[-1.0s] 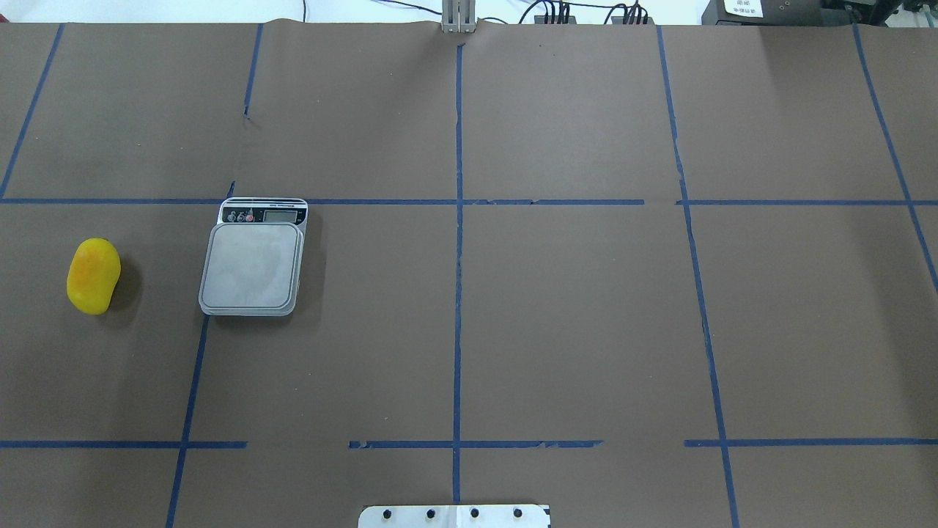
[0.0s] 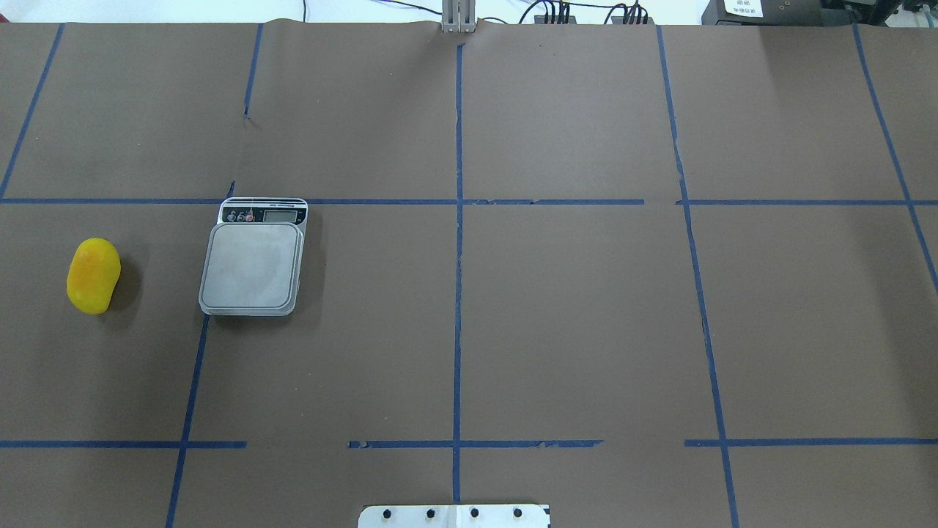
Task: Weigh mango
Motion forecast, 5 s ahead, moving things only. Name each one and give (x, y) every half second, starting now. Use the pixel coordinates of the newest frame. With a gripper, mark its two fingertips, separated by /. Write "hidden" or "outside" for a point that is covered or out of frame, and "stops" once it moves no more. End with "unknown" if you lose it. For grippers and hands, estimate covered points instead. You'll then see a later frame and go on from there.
yellow mango: (94, 276) (94, 276) (94, 276) (94, 276) (96, 275) (123, 270) (178, 263) (234, 256) (243, 255) stops
black robot gripper: outside outside (44, 252)/(103, 244) (63, 269)/(119, 261) (72, 273)/(123, 269) (99, 264)/(145, 261) (154, 257)/(200, 252) (209, 249)/(256, 243) (213, 247)/(267, 239) (200, 235)/(260, 226) (170, 204)/(232, 195)

